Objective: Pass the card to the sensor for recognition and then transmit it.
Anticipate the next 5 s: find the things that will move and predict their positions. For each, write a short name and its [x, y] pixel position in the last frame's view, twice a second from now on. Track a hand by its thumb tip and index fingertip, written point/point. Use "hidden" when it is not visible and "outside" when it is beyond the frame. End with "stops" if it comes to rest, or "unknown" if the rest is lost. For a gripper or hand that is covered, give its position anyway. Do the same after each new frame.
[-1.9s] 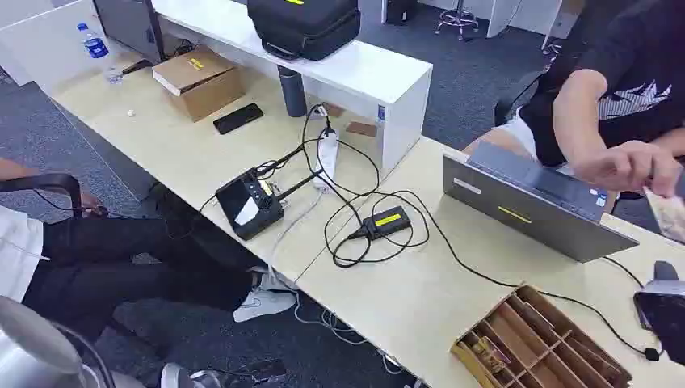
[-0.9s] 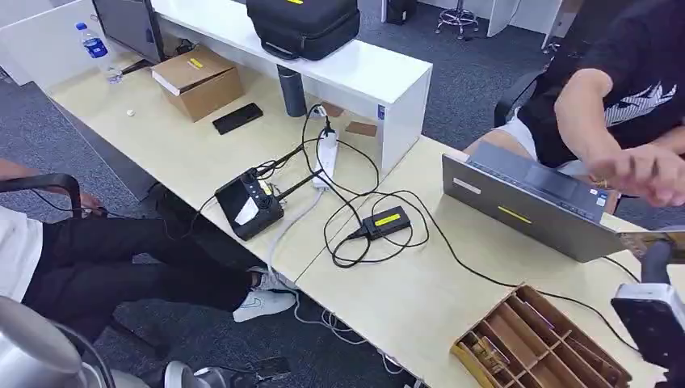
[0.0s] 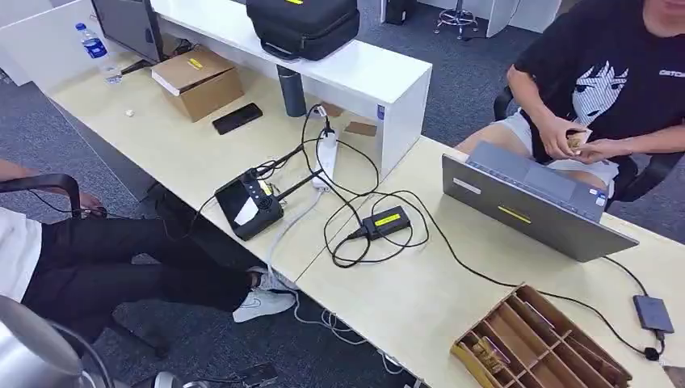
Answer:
small stack of cards: [578, 140] [575, 136] [573, 135] [575, 138] [576, 139] [576, 140] [576, 140] [578, 144] [581, 151] [584, 158] [586, 162]
grey robot hand: outside outside outside outside outside outside outside outside outside [658, 210]/[683, 193] [578, 269]/[634, 194]
left hand of person in black shirt: [585, 129]/[573, 153] [582, 125]/[569, 149] [581, 125]/[567, 149] [583, 127]/[569, 152] [584, 128]/[570, 153] [584, 129]/[570, 154] [584, 128]/[570, 154] [603, 143]/[591, 165] [634, 168]/[626, 186] [666, 193]/[661, 206] [601, 144]/[590, 151]
right hand of person in black shirt: [579, 147]/[567, 158] [577, 142]/[563, 154] [576, 141]/[562, 153] [577, 143]/[564, 156] [578, 144]/[565, 157] [578, 145]/[565, 158] [578, 145]/[565, 158] [581, 148]/[567, 160] [586, 153]/[571, 165] [591, 158]/[575, 169] [595, 155]/[573, 167]

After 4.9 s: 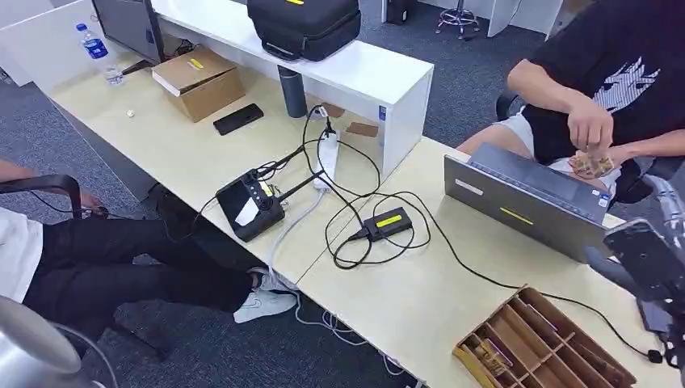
yellow printed card: [595, 162] [569, 141] [570, 137] [574, 135] [575, 138] [591, 168] [600, 177] [608, 183] [607, 176] stops
yellow and purple card: [537, 315] [537, 315] [537, 315] [537, 315] [537, 315] [537, 315] [539, 316] [544, 312] [574, 285] [643, 232] [657, 204]
cardboard box with dividers: [541, 356] [541, 356] [541, 356] [541, 356] [541, 356] [541, 356] [531, 361] [526, 361] [535, 349] stops
yellow and purple card: [490, 355] [490, 355] [490, 355] [490, 355] hidden hidden hidden [478, 360] [491, 349] [487, 333] [486, 327]
small stack of cards: [590, 166] [573, 145] [570, 139] [574, 138] [575, 140] [591, 170] [600, 179] [608, 184] [607, 178] stops
grey robot hand: [589, 252]/[649, 178] [535, 335]/[577, 256] [537, 357]/[606, 297] [532, 359]/[592, 300] [512, 343]/[563, 282] [505, 334]/[555, 277] [521, 329]/[541, 295] [538, 320]/[536, 306] [572, 291]/[578, 279] [639, 242]/[651, 229] [652, 218]/[670, 203]
left hand of person in black shirt: [605, 149]/[594, 153] [584, 124]/[572, 144] [577, 129]/[563, 145] [580, 126]/[567, 145] [579, 130]/[568, 148] [595, 156]/[592, 173] [605, 166]/[599, 180] [612, 172]/[605, 186] [613, 161]/[608, 179] [625, 145]/[616, 165] [634, 150]/[622, 167]
right hand of person in black shirt: [599, 156]/[576, 169] [578, 147]/[563, 159] [573, 140]/[558, 152] [575, 140]/[560, 152] [575, 145]/[563, 156] [598, 162]/[588, 178] [608, 167]/[602, 189] [615, 169]/[614, 196] [614, 165]/[610, 190] [617, 162]/[607, 186] [622, 162]/[608, 184]
left hand of person in white shirt: outside outside outside [14, 210]/[10, 221] [27, 203]/[26, 214] [36, 210]/[32, 221] [19, 202]/[18, 212] [4, 195]/[6, 206] outside [26, 109]/[29, 124] outside

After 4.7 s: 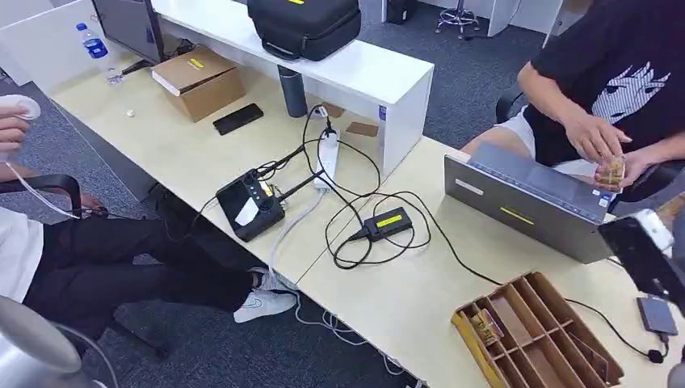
yellow printed card: [610, 173] [614, 176] [618, 179] [605, 169] [600, 168] [597, 163] [605, 149] [620, 131] [646, 143] [672, 156] [676, 169]
yellow and purple card: [671, 210] [648, 200] [624, 190] [603, 169] [598, 168] [595, 159] [596, 137] [594, 128] [631, 142] [668, 155] [676, 169]
small stack of cards: [610, 175] [614, 177] [618, 180] [605, 171] [600, 170] [597, 165] [605, 151] [622, 132] [647, 144] [673, 156] [676, 169]
grey robot hand: [666, 222]/[681, 209] [643, 216]/[663, 199] [620, 210]/[644, 189] [598, 242]/[656, 215] [590, 298]/[677, 263] [613, 373]/[683, 348] outside outside outside outside outside
left hand of person in black shirt: [629, 139]/[619, 160] [636, 156]/[623, 173] [643, 174]/[628, 185] [605, 158]/[600, 170] [599, 153]/[594, 169] [596, 146]/[589, 161] [592, 133]/[585, 143] [576, 141]/[568, 162] [551, 217]/[540, 235] [526, 294]/[511, 309] [575, 281]/[562, 295]
right hand of person in black shirt: [619, 161]/[606, 184] [625, 163]/[609, 184] [632, 166]/[612, 184] [615, 163]/[595, 177] [609, 162]/[591, 178] [605, 157]/[588, 171] [608, 147]/[594, 156] [606, 120]/[601, 138] outside outside outside

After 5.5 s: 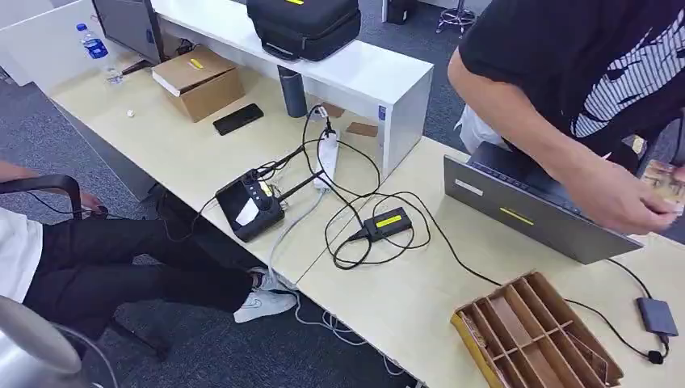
yellow printed card: [666, 182] [675, 195] hidden hidden hidden hidden hidden hidden hidden hidden hidden
yellow and purple card: [666, 182] [675, 195] hidden hidden hidden hidden hidden hidden hidden hidden hidden
cardboard box with dividers: [536, 344] [536, 344] [536, 344] [536, 344] [527, 344] [511, 344] [515, 339] [520, 333] [520, 333] [525, 338] [533, 346]
yellow printed card: [588, 356] [588, 356] [657, 233] hidden hidden hidden hidden hidden hidden hidden hidden
small stack of cards: [666, 182] [675, 195] hidden hidden hidden hidden hidden hidden hidden hidden hidden
left hand of person in black shirt: [674, 207]/[666, 223] [591, 359]/[583, 370] [645, 238]/[648, 252] [586, 268]/[563, 289] [539, 279]/[517, 301] [501, 279]/[495, 296] [508, 277]/[497, 294] [516, 275]/[499, 293] [495, 263]/[472, 277] [488, 274]/[465, 283] [497, 301]/[478, 307]
right hand of person in black shirt: [674, 175]/[672, 195] outside [668, 218]/[682, 227] outside outside outside outside outside outside [628, 386]/[641, 386] [619, 386]/[632, 386]

